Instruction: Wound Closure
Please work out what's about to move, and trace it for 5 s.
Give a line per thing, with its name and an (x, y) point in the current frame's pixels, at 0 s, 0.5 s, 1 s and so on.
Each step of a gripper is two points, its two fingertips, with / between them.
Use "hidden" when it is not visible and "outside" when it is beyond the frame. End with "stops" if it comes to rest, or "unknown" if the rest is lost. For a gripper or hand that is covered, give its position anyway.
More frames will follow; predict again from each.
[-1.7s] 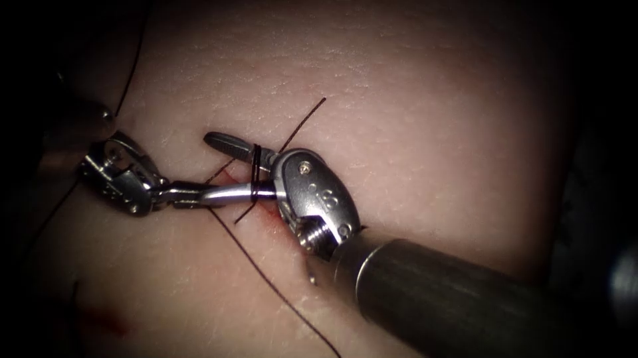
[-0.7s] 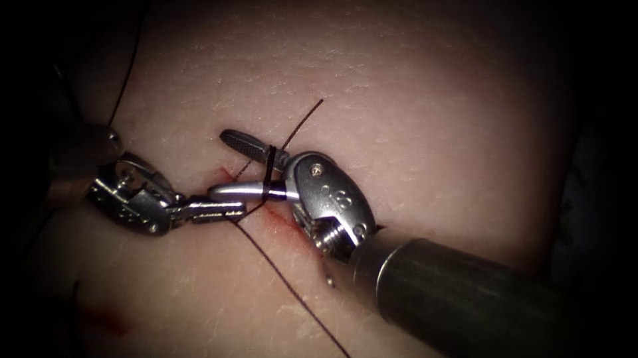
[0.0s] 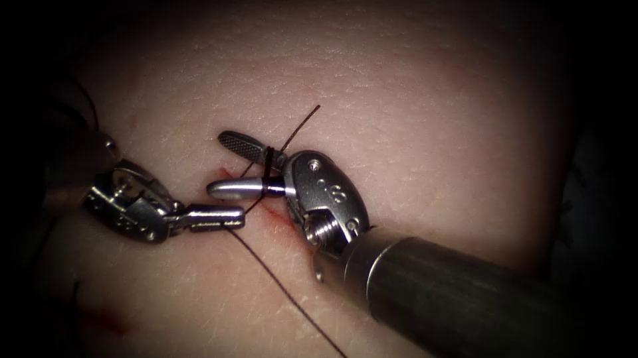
black suture thread: (260, 211) (272, 216) (281, 220) (289, 219) (297, 216) (299, 214) (301, 212) (300, 213) (288, 219) (276, 223) (270, 203)
left gripper: (244, 213)/(243, 224) (258, 213)/(257, 224) (270, 205)/(269, 216) (281, 188)/(281, 199) (291, 180)/(291, 192) (294, 177)/(294, 188) (296, 174)/(296, 186) (295, 176)/(295, 188) (278, 180)/(277, 192) (242, 166)/(241, 177) (239, 103)/(239, 115)
right gripper: (219, 136)/(207, 189) (246, 140)/(229, 192) (270, 137)/(247, 188) (287, 129)/(262, 176) (299, 125)/(272, 170) (302, 122)/(275, 166) (305, 118)/(277, 160) (303, 112)/(270, 152) (284, 120)/(255, 154) (260, 146)/(250, 159) (240, 170)/(234, 179)

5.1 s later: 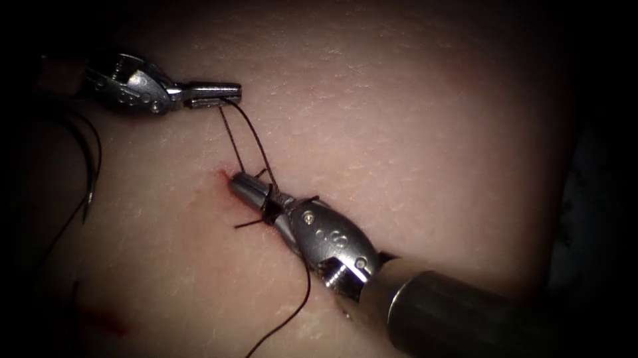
black suture thread: (269, 198) (269, 180) (272, 171) (264, 175) (262, 175) (262, 173) (264, 175) (271, 182) (256, 190) (243, 200) (245, 215)
left gripper: (240, 88)/(240, 100) (248, 30)/(248, 42) outside outside outside outside outside outside outside (131, 116)/(129, 130) (143, 165)/(142, 179)
right gripper: (236, 175)/(230, 184) (222, 212)/(215, 221) (230, 206)/(223, 214) (227, 243)/(220, 251) (222, 250)/(215, 259) (216, 248)/(209, 257) (215, 251)/(208, 260) (214, 270)/(181, 320) (310, 249)/(279, 306) (367, 218)/(341, 280) (275, 146)/(261, 205)

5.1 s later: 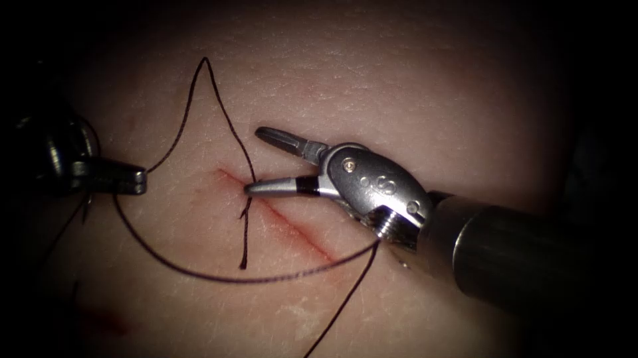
black suture thread: (245, 218) (241, 222) (236, 221) (225, 216) (238, 214) (259, 224) (274, 225) (271, 226) (269, 231) (271, 236) (260, 267)
left gripper: (146, 175)/(145, 189) (154, 213)/(154, 226) (158, 222)/(158, 234) (153, 194)/(153, 206) (159, 173)/(159, 184) (192, 168)/(192, 180) (199, 170)/(199, 181) (195, 172)/(195, 183) (192, 178)/(192, 189) (189, 215)/(189, 226) (181, 299)/(179, 311)
right gripper: (256, 131)/(245, 190) (195, 133)/(193, 144) (152, 104)/(150, 115) (142, 119)/(143, 130) (162, 155)/(165, 166) (188, 220)/(195, 230) (233, 253)/(255, 266) (212, 250)/(260, 276) (207, 258)/(247, 279) (214, 232)/(223, 238) (223, 220)/(234, 227)

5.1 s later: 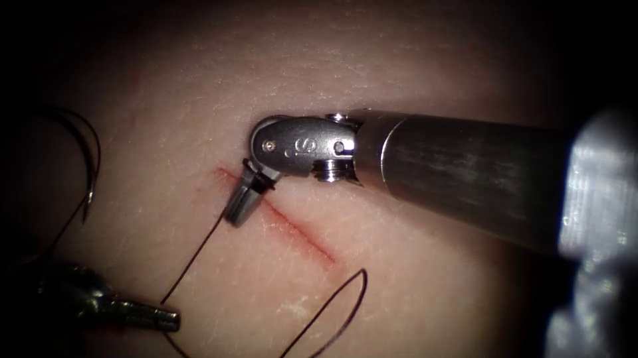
black suture thread: (258, 273) (223, 261) (211, 256) (205, 252) (205, 252) (207, 252) (232, 272) (249, 260) (266, 247) (282, 235) (276, 227)
left gripper: (179, 316)/(177, 328) outside outside outside outside outside outside outside outside (234, 123)/(233, 138) (252, 115)/(251, 129)
right gripper: (225, 218)/(236, 225) (230, 203)/(240, 210) (237, 189)/(246, 197) (245, 176)/(252, 184) (244, 172)/(252, 180) (242, 171)/(250, 179) (238, 124)/(271, 176) (229, 149)/(251, 187) (220, 173)/(231, 199) (211, 198)/(211, 210) (196, 206)/(196, 217)

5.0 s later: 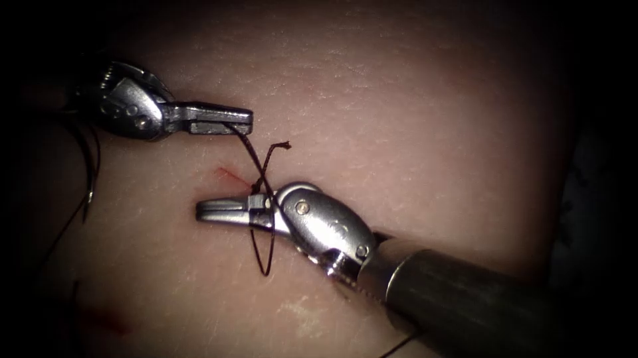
black suture thread: (276, 227) (277, 229) (277, 233) (273, 237) (269, 236) (270, 235) (271, 234) (264, 230) stops
left gripper: (252, 115)/(251, 129) (240, 128)/(239, 141) (233, 156)/(231, 168) (237, 204)/(235, 215) (248, 230)/(247, 242) (253, 232)/(252, 245) (258, 235)/(257, 248) (255, 238)/(254, 251) (252, 242)/(250, 255) (248, 246)/(246, 259) (234, 229)/(233, 242)
right gripper: (196, 206)/(196, 217) (212, 189)/(211, 200) (226, 174)/(224, 185) (244, 150)/(231, 175) (256, 135)/(230, 178) (264, 141)/(237, 175) (272, 146)/(244, 172) (251, 140)/(222, 158) (246, 133)/(221, 151) (243, 132)/(223, 148) (238, 142)/(231, 149)

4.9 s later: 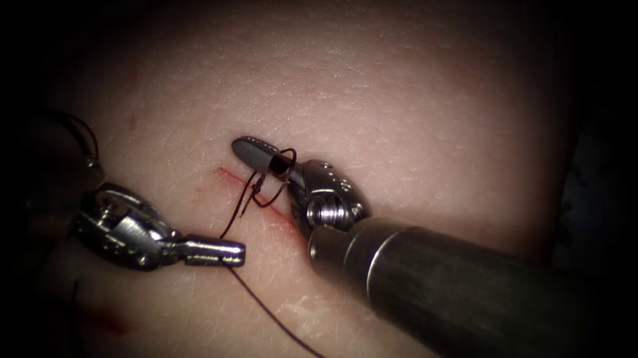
black suture thread: (259, 230) (267, 228) (285, 179) (291, 162) (273, 169) (272, 169) (275, 170) (284, 170) (270, 173) (247, 193) (222, 216)
left gripper: (244, 249)/(243, 262) (191, 150)/(191, 163) (212, 39)/(214, 50) (233, 0)/(235, 0) outside outside outside outside (165, 24)/(166, 39) (153, 42)/(153, 58) (137, 64)/(137, 82)
right gripper: (239, 139)/(232, 146) (234, 152)/(228, 160) (219, 186)/(214, 194) (219, 194)/(213, 202) (232, 212)/(226, 220) (230, 214)/(224, 222) (233, 224)/(227, 232) (249, 222)/(221, 267) (312, 216)/(291, 274) (299, 195)/(281, 254) (263, 171)/(245, 229)

